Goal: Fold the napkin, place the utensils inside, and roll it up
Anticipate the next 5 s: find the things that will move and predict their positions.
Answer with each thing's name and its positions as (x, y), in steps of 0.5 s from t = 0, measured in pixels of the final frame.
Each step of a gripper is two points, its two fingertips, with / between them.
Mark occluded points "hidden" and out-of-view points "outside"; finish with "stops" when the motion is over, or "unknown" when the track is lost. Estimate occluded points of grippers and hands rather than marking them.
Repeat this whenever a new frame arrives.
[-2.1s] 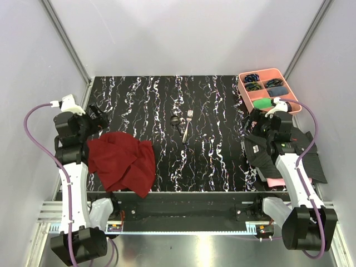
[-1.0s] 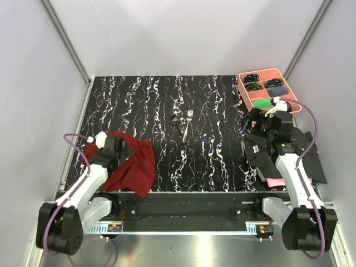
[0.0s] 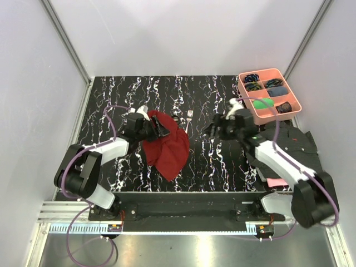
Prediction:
red cloth napkin: (165, 145) (163, 144) (160, 143) (160, 143) (158, 139) (157, 127) (165, 134) (166, 140) (166, 140) (165, 140) (159, 132)
left gripper: (169, 133)/(160, 137) (170, 140)/(160, 143) (165, 145)/(156, 147) (158, 142)/(151, 144) (137, 132)/(135, 133) (104, 117)/(102, 118) (111, 129)/(109, 131) (114, 132)/(112, 134) (114, 132)/(112, 134) (115, 132)/(113, 134) (109, 119)/(107, 121)
right gripper: (205, 131)/(214, 137) (187, 149)/(197, 152) (183, 155)/(191, 161) (175, 160)/(176, 168) (183, 150)/(185, 153) (203, 121)/(205, 124) (212, 135)/(215, 140) (203, 154)/(208, 162) (195, 165)/(198, 170) (195, 166)/(198, 169) (196, 137)/(198, 139)

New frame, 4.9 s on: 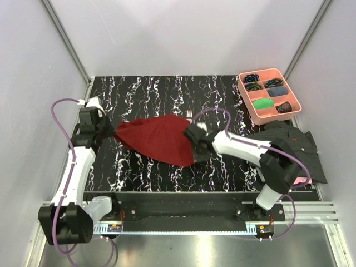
red cloth napkin: (164, 139) (149, 118) (148, 117) (147, 117) (134, 92) (115, 98) (134, 128) (136, 141) stops
left gripper: (116, 132)/(113, 135) (93, 85)/(90, 87) (89, 83)/(87, 85) (86, 81)/(84, 84) (72, 80)/(70, 83) (35, 88)/(32, 92) (70, 94)/(67, 97) (87, 94)/(75, 101) (122, 110)/(111, 115) (182, 149)/(173, 151) (202, 161)/(195, 160)
right gripper: (194, 160)/(197, 162) (201, 82)/(202, 84) (195, 69)/(197, 72) (189, 58)/(191, 61) (192, 50)/(194, 53) (198, 44)/(200, 47) (172, 57)/(174, 60) (168, 92)/(178, 93) (187, 107)/(198, 109) (223, 122)/(234, 127) (241, 121)/(249, 128)

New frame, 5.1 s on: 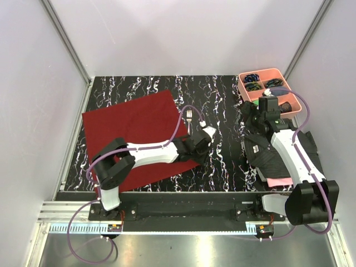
red cloth napkin: (136, 142) (136, 142) (136, 142) (135, 141) (127, 137) (120, 134) (117, 132) (116, 131) stops
left gripper: (205, 162)/(197, 161) (202, 164)/(196, 162) (201, 165)/(198, 164) (191, 156)/(189, 155) (151, 124)/(148, 125) (116, 115)/(113, 116) (102, 109)/(99, 109) (97, 107)/(94, 108) (93, 107)/(90, 107) (92, 106)/(89, 106) (91, 103)/(87, 104)

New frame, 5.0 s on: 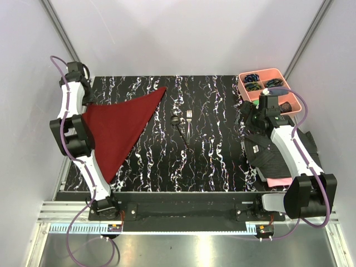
black spoon: (180, 130) (180, 130) (180, 130) (180, 130) (180, 130) (180, 130) (180, 130) (169, 132) (150, 136) (143, 137) (143, 137)
left gripper: (90, 104)/(87, 105) (104, 102)/(91, 105) (123, 113)/(110, 117) (143, 124)/(128, 129) (142, 122)/(129, 128) (139, 119)/(127, 123) (139, 118)/(128, 123) (139, 119)/(127, 123) (138, 118)/(126, 123) (145, 123)/(133, 126) (147, 131)/(137, 133)
right gripper: (242, 119)/(250, 127) (235, 122)/(243, 129) (213, 128)/(222, 133) (190, 133)/(201, 136) (186, 133)/(196, 135) (179, 132)/(187, 132) (177, 132)/(183, 131) (168, 132)/(172, 132) (150, 130)/(155, 131) (175, 128)/(182, 132) (201, 112)/(208, 119)

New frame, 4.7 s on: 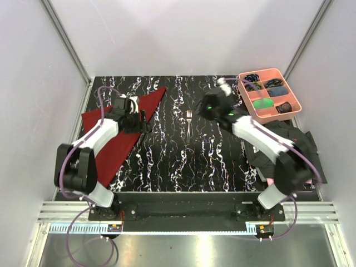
black spoon: (143, 137) (143, 137) (143, 137) (143, 137) (142, 137) (138, 136) (128, 133) (126, 132) (126, 132) (126, 132) hidden
left gripper: (146, 131)/(135, 132) (148, 131)/(139, 133) (150, 132)/(142, 134) (149, 134)/(144, 134) (147, 133)/(143, 132) (143, 130)/(141, 129) (133, 125)/(130, 125) (132, 124)/(126, 124) (142, 120)/(133, 120) (164, 116)/(153, 117) (188, 123)/(179, 123)
right gripper: (197, 112)/(205, 118) (204, 112)/(211, 119) (208, 113)/(216, 120) (209, 113)/(217, 121) (210, 113)/(218, 120) (211, 112)/(219, 120) (211, 113)/(218, 120) (209, 113)/(217, 121) (206, 116)/(214, 123) (206, 119)/(215, 125) (221, 116)/(229, 123)

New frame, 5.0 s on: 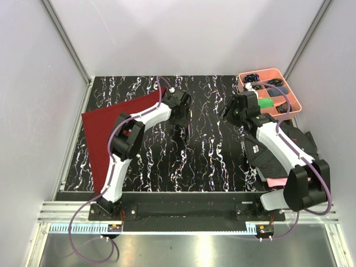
silver fork: (189, 126) (189, 126) (183, 131) (154, 132) (131, 133) (128, 137) stops
left gripper: (188, 123)/(179, 123) (192, 123)/(187, 123) (187, 125)/(183, 125) (158, 124)/(156, 123) (136, 127)/(133, 127) (132, 131)/(130, 131) (136, 131)/(126, 129) (136, 125)/(123, 124) (135, 122)/(122, 122) stops
right gripper: (221, 116)/(229, 123) (223, 118)/(231, 125) (223, 118)/(231, 125) (223, 118)/(231, 125) (223, 118)/(230, 125) (223, 118)/(231, 125) (215, 116)/(224, 123) (183, 109)/(192, 115) (164, 109)/(171, 114) (153, 112)/(160, 117) (152, 113)/(159, 117)

